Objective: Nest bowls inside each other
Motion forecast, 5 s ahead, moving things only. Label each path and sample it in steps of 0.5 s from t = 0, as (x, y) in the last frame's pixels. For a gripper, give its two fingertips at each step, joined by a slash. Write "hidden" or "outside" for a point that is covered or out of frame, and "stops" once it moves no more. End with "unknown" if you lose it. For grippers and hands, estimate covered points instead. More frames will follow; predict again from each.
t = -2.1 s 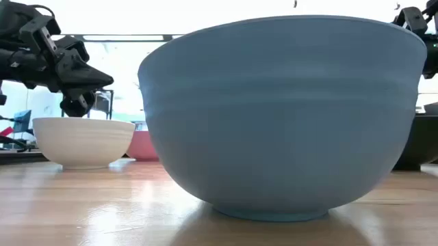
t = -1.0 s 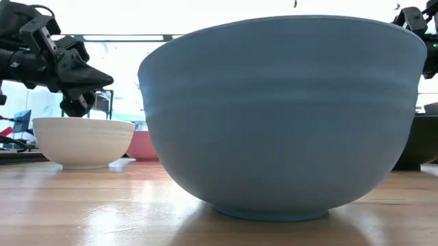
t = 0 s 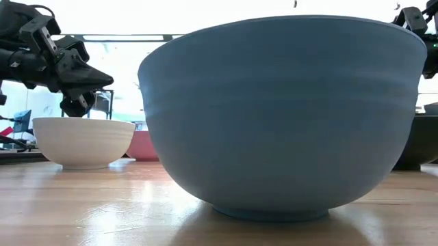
black bowl: (404, 141) (404, 141) (404, 141) (404, 141) (404, 141) (404, 141) (404, 141) (360, 98) (317, 54) (249, 33) hidden
robot's left gripper: (109, 88)/(109, 88) (109, 88)/(109, 88) (118, 28)/(118, 28) outside outside outside outside outside outside outside outside
robot's right gripper: (339, 71)/(339, 71) (347, 18)/(347, 18) outside outside (345, 41)/(345, 41) (365, 89)/(366, 92) (359, 128)/(347, 128) (361, 158)/(359, 158) (326, 97)/(326, 97) (257, 79)/(257, 79) (256, 115)/(256, 115)

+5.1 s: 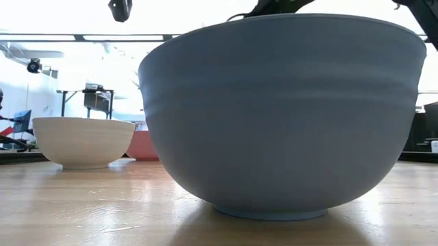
robot's right gripper: (257, 119)/(258, 119) (263, 125)/(263, 125) (262, 132)/(263, 132) (261, 126)/(264, 129) (238, 100)/(243, 106) (250, 110)/(253, 112) (251, 111)/(253, 113) (256, 119)/(257, 120) (251, 116)/(251, 116) (255, 124)/(255, 124) (252, 124)/(252, 124)

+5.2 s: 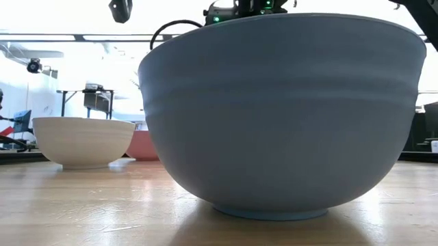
robot's left gripper: outside outside outside outside (165, 1)/(165, 1) outside outside outside stops
robot's right gripper: (251, 123)/(253, 125) (244, 98)/(249, 104) (304, 33)/(301, 45) outside outside (426, 81)/(426, 81) (257, 76)/(257, 76) (252, 108)/(252, 108) (253, 121)/(254, 121) (249, 115)/(250, 115) (247, 111)/(251, 114)

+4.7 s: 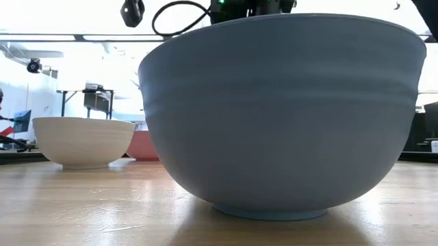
cream bowl: (83, 142) (83, 142) (83, 142) (83, 142) (83, 142) (83, 142) (83, 141) (83, 138) (83, 135) (191, 22) hidden
robot's left gripper: outside outside outside outside outside outside (105, 84)/(105, 84) (86, 124)/(87, 122) (80, 130)/(80, 129) (176, 43)/(177, 43) (217, 70)/(217, 70)
robot's right gripper: (246, 111)/(248, 112) (248, 112)/(251, 114) (251, 113)/(251, 113) (253, 120)/(253, 121) (251, 113)/(255, 116) (234, 53)/(238, 61) (280, 65)/(282, 69) (295, 59)/(297, 63) (299, 59)/(301, 63) (321, 71)/(322, 74) (331, 38)/(331, 42)

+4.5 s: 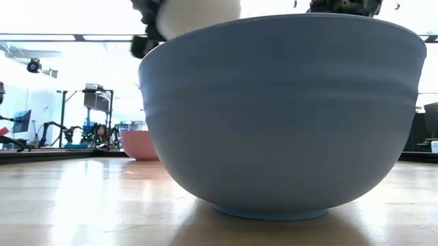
cream bowl: (198, 14) hidden hidden (248, 25) hidden hidden hidden hidden hidden hidden hidden
robot's left gripper: (183, 43)/(183, 43) (218, 72)/(218, 72) (217, 63)/(217, 63) (217, 65)/(217, 65) (216, 83)/(216, 83) (209, 87)/(209, 87) (206, 91)/(206, 91) (213, 90)/(213, 90) (211, 90)/(219, 82) (219, 73)/(220, 72) (218, 86)/(218, 86)
robot's right gripper: (322, 70)/(323, 73) (331, 36)/(332, 41) (338, 27)/(338, 32) stops

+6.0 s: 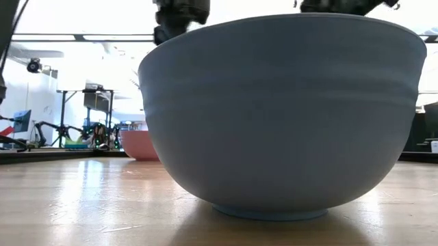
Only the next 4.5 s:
robot's left gripper: (180, 57)/(180, 57) (129, 72)/(129, 72) (113, 71)/(113, 71) (111, 70)/(111, 70) (110, 71)/(110, 71) stops
robot's right gripper: (286, 57)/(287, 61) (250, 108)/(249, 110) (243, 145)/(242, 145) (239, 108)/(239, 108) outside outside (260, 29)/(259, 30) (274, 68)/(273, 68) (259, 58)/(254, 62) (245, 29)/(239, 36)

